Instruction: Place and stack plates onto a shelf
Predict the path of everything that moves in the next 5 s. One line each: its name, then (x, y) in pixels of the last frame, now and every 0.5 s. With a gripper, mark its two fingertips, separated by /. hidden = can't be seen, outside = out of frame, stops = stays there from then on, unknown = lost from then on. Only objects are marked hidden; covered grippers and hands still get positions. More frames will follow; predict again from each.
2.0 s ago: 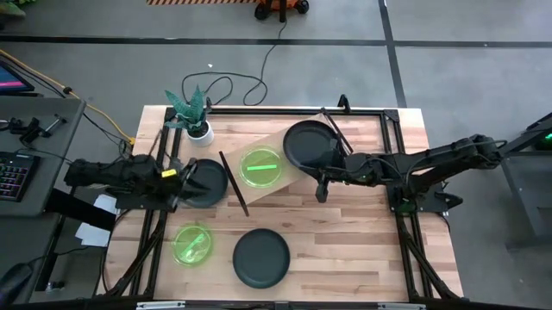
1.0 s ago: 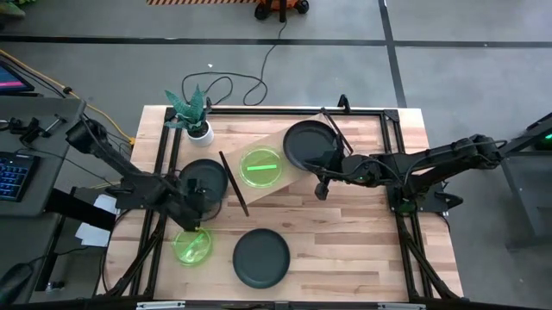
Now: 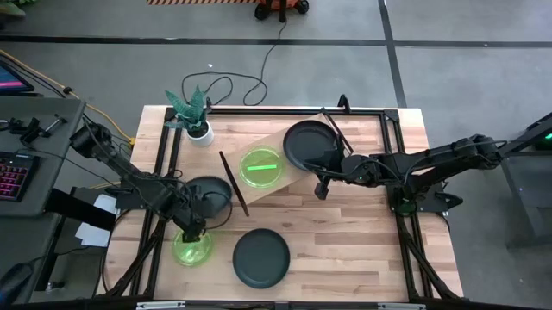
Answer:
small dark teal plate: (205, 197) (229, 178) (254, 159) (281, 124) (305, 143) (311, 146) (312, 146) (314, 140) (311, 139) stops
robot's left gripper: (204, 217)/(204, 217) (188, 238)/(188, 239) (220, 181)/(220, 181) (267, 152)/(267, 152) (294, 166)/(294, 166) (295, 166)/(295, 166) (296, 166)/(296, 166) (301, 161)/(300, 162) (301, 159)/(300, 161) (292, 145)/(289, 155) (258, 174)/(254, 183)
robot's right gripper: (303, 164)/(305, 162) (303, 164)/(305, 162) (303, 158)/(304, 156) (327, 139)/(328, 137) (330, 134)/(331, 132) (331, 131)/(332, 129) (331, 131)/(333, 128) (332, 129)/(333, 127) (332, 129)/(333, 127) (332, 129)/(333, 127) (319, 171)/(319, 169)

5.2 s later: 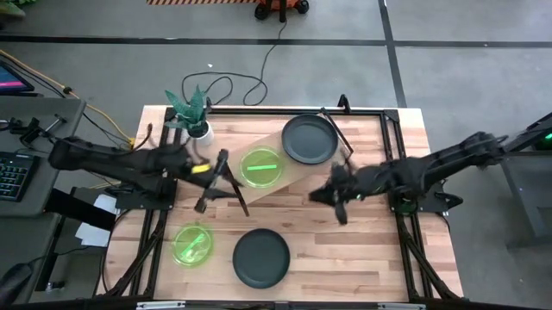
large dark teal plate: (261, 258) (261, 258) (261, 258) (259, 258) (257, 258) (258, 258) (266, 264) (277, 246) (295, 166) (303, 135) (305, 136)
robot's left gripper: (244, 187)/(241, 196) (231, 186)/(230, 195) (230, 192)/(228, 201) stops
robot's right gripper: (309, 198)/(309, 196) (299, 223)/(301, 220) (289, 246)/(294, 242) (284, 254)/(289, 251) (282, 248)/(287, 245) (280, 251)/(285, 249) (284, 247)/(284, 247) (291, 240)/(291, 240) (317, 154)/(317, 154) (340, 121)/(340, 121) (335, 129)/(335, 129)

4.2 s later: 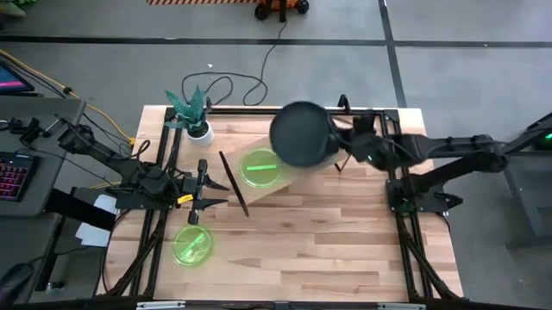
robot's left gripper: (229, 191)/(228, 200) (229, 191)/(228, 200) (229, 191)/(228, 200) (229, 191)/(228, 200) (229, 192)/(228, 201) (230, 202)/(227, 211) (222, 246)/(218, 253) (210, 252)/(212, 260) (206, 251)/(209, 258) (204, 253)/(207, 260) (203, 255)/(205, 260)
robot's right gripper: (330, 128)/(330, 128) (338, 126)/(338, 126) (334, 130)/(334, 130) (330, 132)/(336, 132) (331, 135)/(339, 132) (314, 196)/(320, 187) (302, 209)/(309, 200) stops

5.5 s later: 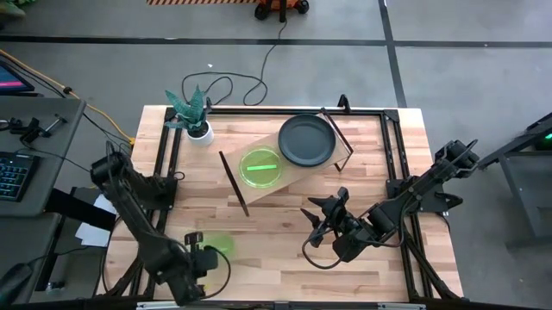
translucent green plate: (214, 249) (231, 236) (259, 174) (261, 170) (263, 166) (263, 163) (262, 162) (262, 162) (262, 162) (260, 158) (258, 150)
translucent green plate: (261, 167) (261, 167) (261, 167) (262, 166) (263, 165) (263, 163) (262, 162) (262, 162) (262, 162) (260, 158) (258, 150)
wooden shelf with black legs: (284, 160) (284, 160) (284, 160) (284, 160) (284, 160) (284, 160) (284, 160) (284, 160) (284, 160) (283, 156) (281, 149)
robot's left gripper: (209, 265)/(209, 265) (216, 254)/(216, 254) (249, 193)/(249, 193) (251, 182)/(251, 182) (254, 182)/(254, 182) (256, 177)/(255, 180) (250, 181)/(249, 191) (230, 213)/(230, 224) stops
robot's right gripper: (301, 209)/(308, 200) (301, 209)/(307, 200) (301, 209)/(308, 200) (302, 208)/(309, 199) (302, 206)/(308, 198) (302, 207)/(308, 198) (301, 208)/(308, 199) (296, 225)/(303, 217) (272, 202)/(279, 195) (266, 180)/(273, 175) (267, 174)/(274, 170)

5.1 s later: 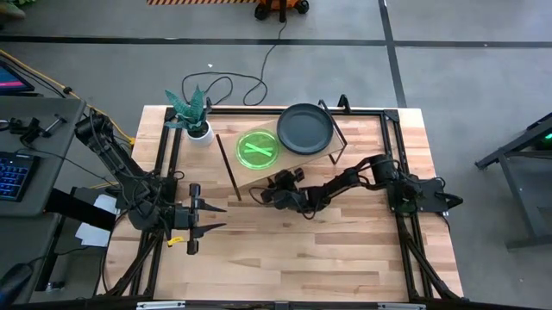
translucent green plate: hidden hidden hidden (261, 173) (264, 180) (273, 195) (281, 205) (280, 206) (278, 207) (279, 219) (282, 230)
robot's right gripper: (266, 176)/(274, 171) (269, 188)/(276, 183) (266, 177)/(273, 173) (261, 169)/(268, 165) (257, 183)/(264, 177) (284, 204)/(290, 197) (296, 209)/(302, 201) (298, 198)/(304, 195) (289, 202)/(295, 199) (295, 207)/(295, 207) (300, 213)/(301, 213)

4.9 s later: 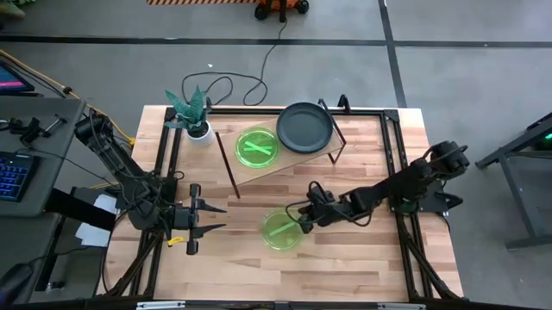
translucent green plate: (282, 230) (282, 230) (281, 230) (279, 235) (278, 237) (278, 237) (278, 237) (278, 237) (279, 239) stops
robot's left gripper: (227, 213)/(226, 224) (227, 214)/(226, 225) (227, 214)/(226, 225) (227, 214)/(226, 225) (227, 214)/(226, 225) (229, 232)/(226, 242) (259, 255)/(259, 255) (265, 243)/(265, 243) stops
robot's right gripper: (297, 211)/(297, 211) (306, 229)/(308, 228) (295, 232)/(301, 230) (296, 228)/(296, 228) (297, 222)/(297, 222) (296, 218)/(296, 218) (296, 223)/(296, 223) (301, 224)/(301, 224) (295, 221)/(298, 218) (292, 231)/(297, 227) (290, 237)/(295, 234)

